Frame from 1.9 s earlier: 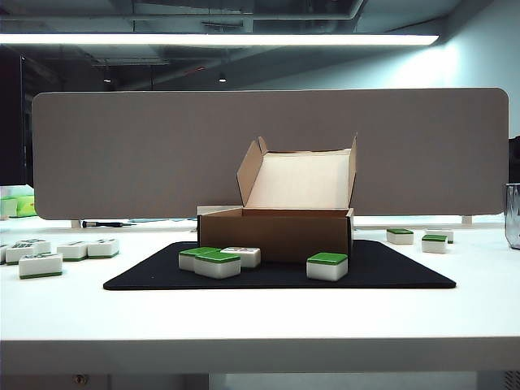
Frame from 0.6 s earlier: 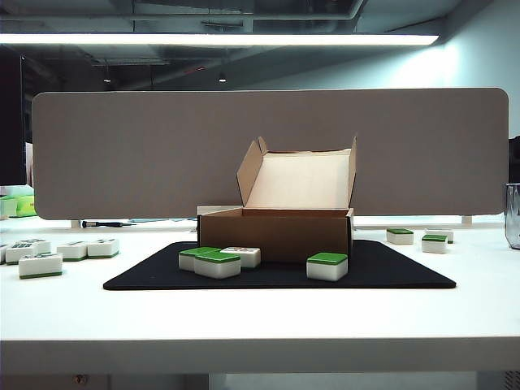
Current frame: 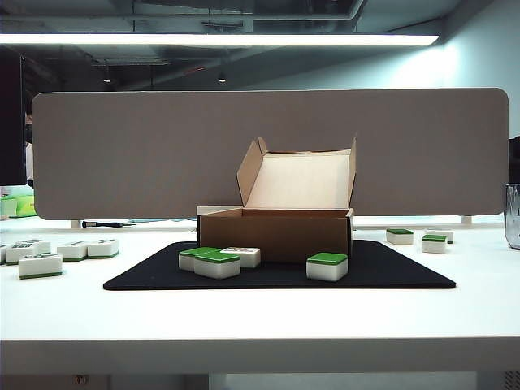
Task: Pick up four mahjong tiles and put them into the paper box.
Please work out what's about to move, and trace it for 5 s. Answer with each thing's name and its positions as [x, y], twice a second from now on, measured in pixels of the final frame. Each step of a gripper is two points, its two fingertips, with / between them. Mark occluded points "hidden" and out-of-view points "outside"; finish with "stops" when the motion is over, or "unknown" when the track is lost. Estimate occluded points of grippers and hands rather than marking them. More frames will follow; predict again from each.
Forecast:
green-backed mahjong tile: [327, 266] [327, 266] [327, 266] [327, 266] [327, 266] [327, 266] [327, 266] [323, 266] [328, 230] [292, 197] [250, 206]
robot's left gripper: outside outside outside outside outside [230, 97]/[230, 97] [304, 188]/[310, 187] [304, 256]/[347, 260] [319, 267]/[338, 270] [292, 156]/[309, 156] [249, 218]/[264, 220]

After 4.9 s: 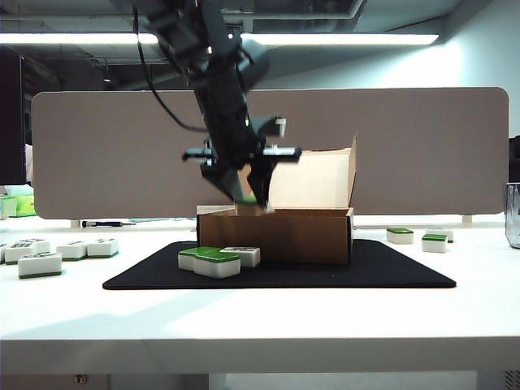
green-backed mahjong tile: [217, 265] [217, 265] [217, 265] [217, 265] [217, 265] [217, 265] [217, 265] [217, 265] [222, 262] [218, 260] [194, 259]
green-backed mahjong tile: [199, 259] [199, 259] [199, 259] [199, 259] [199, 259] [199, 259] [199, 259] [199, 259] [197, 259] [190, 257] [180, 254]
robot's left gripper: [249, 203]/[264, 204] [250, 237]/[264, 239] [248, 240]/[266, 243] [245, 237]/[270, 241] [215, 159]/[241, 160] [183, 186]/[208, 189] [204, 220]/[236, 220] [186, 260]/[224, 262] [214, 264]/[251, 260] [202, 252]/[236, 254] [188, 253]/[221, 258]

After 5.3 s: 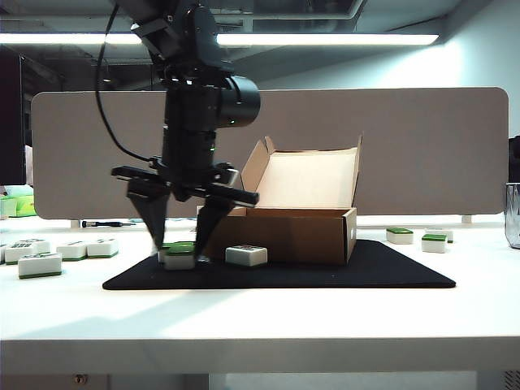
green-backed mahjong tile: [180, 258] [178, 258] [177, 258] [188, 240] [250, 196] [279, 222] hidden hidden hidden hidden hidden
brown cardboard box: [285, 208] [285, 208] [285, 208] [285, 208] [285, 208] [288, 208] [298, 210] stops
robot's left gripper: [164, 251]/[196, 259] [169, 248]/[196, 255] [174, 260]/[190, 264] [166, 254]/[184, 256] [259, 183]/[273, 182] [277, 229]/[290, 230] [270, 236]/[284, 237] [267, 239]/[287, 242] [264, 175]/[293, 176] [218, 225]/[249, 230] [222, 256]/[263, 267]

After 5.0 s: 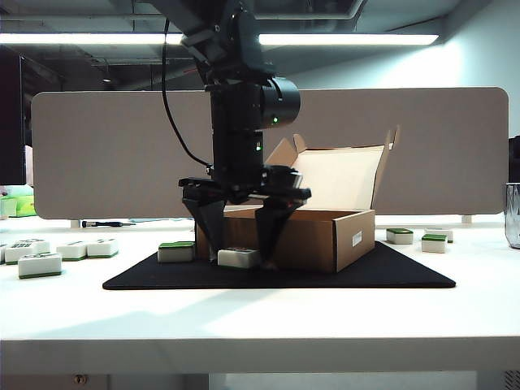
white-faced mahjong tile: [239, 258] [240, 252] [254, 204] [291, 184] hidden hidden hidden hidden hidden hidden hidden
robot's left gripper: [223, 255]/[264, 266] [228, 263]/[251, 270] [248, 205]/[273, 210] [288, 208]/[310, 213] [302, 236]/[323, 242] [298, 234]/[328, 242] [271, 155]/[299, 160] [180, 155]/[202, 158] [182, 214]/[186, 226] [181, 238]/[186, 252] [170, 252]/[177, 260]

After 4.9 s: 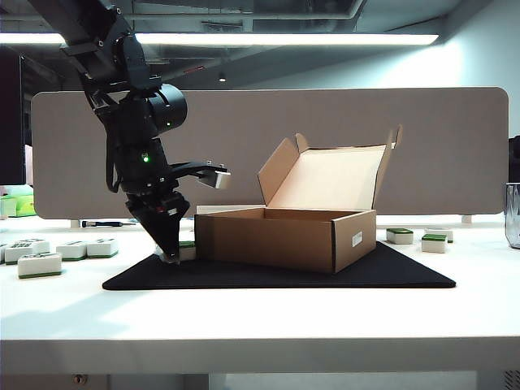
green-backed mahjong tile: [178, 251] [181, 247] [211, 179] [284, 193] [289, 206] [290, 218] hidden hidden hidden hidden hidden
robot's left gripper: [170, 252]/[176, 260] [172, 248]/[181, 251] [199, 180]/[212, 177] [276, 194]/[289, 192] [284, 227]/[297, 228] [281, 227]/[296, 228] [277, 223]/[304, 226] [263, 175]/[285, 175] [139, 115]/[158, 113] [11, 146]/[32, 146] outside

